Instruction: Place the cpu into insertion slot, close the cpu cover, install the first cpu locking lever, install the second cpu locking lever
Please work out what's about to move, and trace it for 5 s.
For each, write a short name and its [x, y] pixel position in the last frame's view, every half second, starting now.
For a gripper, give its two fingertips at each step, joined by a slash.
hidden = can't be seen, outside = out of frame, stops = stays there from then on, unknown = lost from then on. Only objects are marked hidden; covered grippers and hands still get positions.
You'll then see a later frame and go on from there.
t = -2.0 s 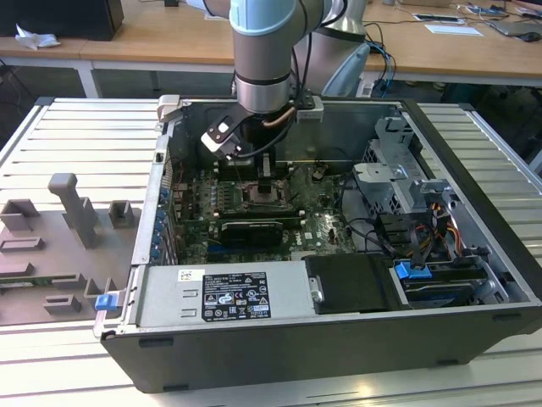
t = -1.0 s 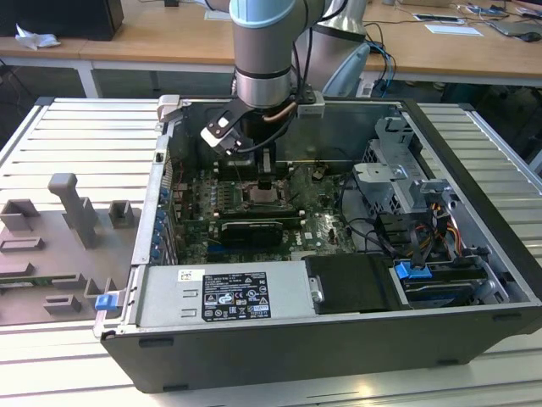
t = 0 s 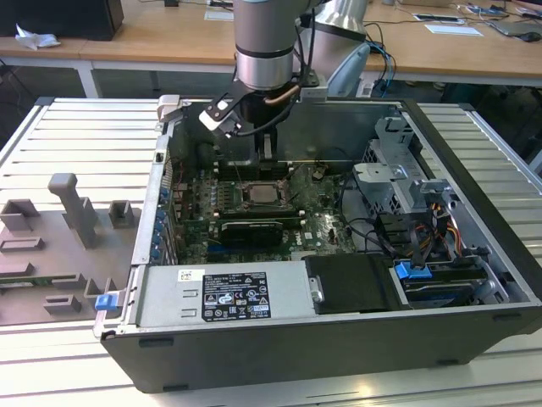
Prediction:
gripper: [266, 178]/[266, 178] [266, 176]/[266, 176] [266, 174]/[266, 173] [267, 173]/[267, 172] [270, 172]/[270, 172] [273, 172]/[273, 172] [275, 172]/[275, 171] [277, 172]/[277, 171] [278, 171]/[278, 171] stops

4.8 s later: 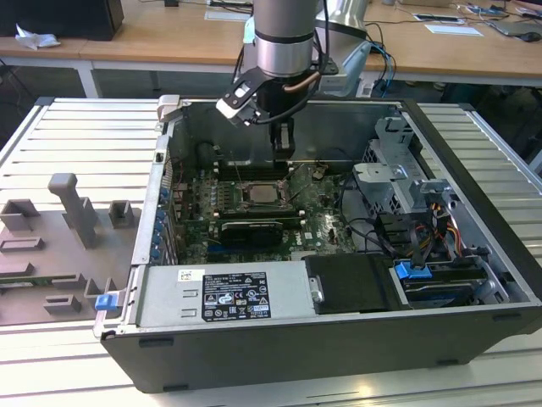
gripper: [280, 170]/[280, 170] [283, 169]/[283, 168] [287, 168]/[287, 168] [291, 167]/[291, 167] [294, 167]/[294, 167] [296, 167]/[296, 167] [299, 167]/[299, 167] [301, 167]/[301, 167] [303, 167]/[303, 167] [305, 167]/[305, 167] [308, 167]/[308, 167]

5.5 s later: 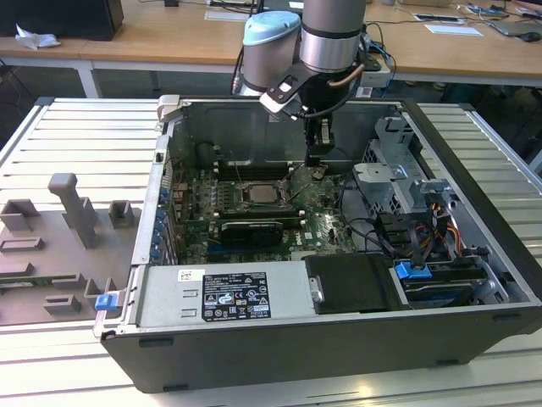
gripper: [314, 167]/[314, 166] [316, 167]/[316, 167] [318, 168]/[318, 168] [317, 173]/[317, 173] [317, 176]/[317, 176] [316, 177]/[316, 177] [313, 177]/[313, 177] [310, 177]/[310, 177] [306, 177]/[306, 177] stops

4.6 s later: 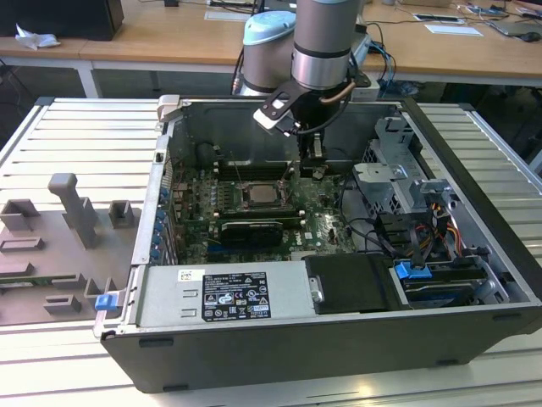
metal CPU socket cover: [287, 181] [286, 181] [284, 180] [282, 180] [273, 186] [263, 193] stops
gripper: [305, 177]/[305, 177] [303, 177]/[303, 177] [301, 177]/[301, 177] [298, 177]/[298, 177] [294, 178]/[294, 177] [290, 178]/[290, 177] [287, 178]/[287, 177] [282, 178]/[282, 178] [276, 179]/[276, 178] [273, 179]/[273, 179] [268, 179]/[268, 179]

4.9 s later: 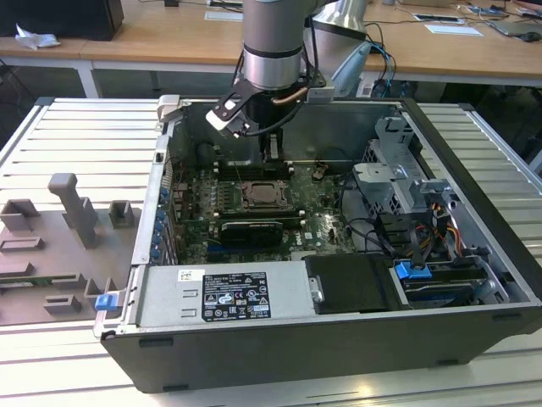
gripper: [269, 179]/[269, 179] [262, 181]/[262, 181] [258, 184]/[258, 184] [257, 185]/[257, 184] [257, 185]/[257, 185] [257, 185]/[257, 185] [257, 185]/[257, 184] [257, 184]/[257, 184] [257, 183]/[257, 182] stops

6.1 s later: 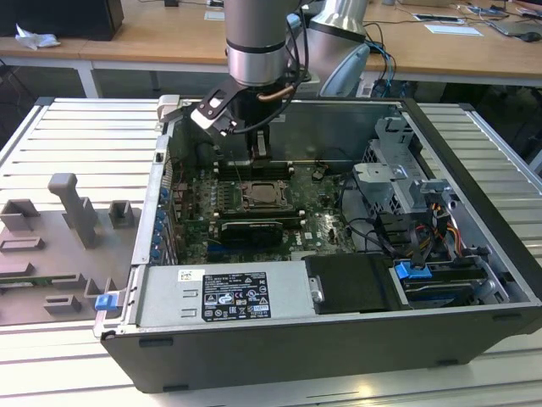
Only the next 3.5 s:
gripper: [257, 177]/[257, 177] [257, 176]/[257, 176] [257, 175]/[257, 175] [257, 173]/[257, 173] [258, 171]/[257, 171] [258, 168]/[258, 168] [258, 161]/[258, 160] [258, 156]/[258, 156]

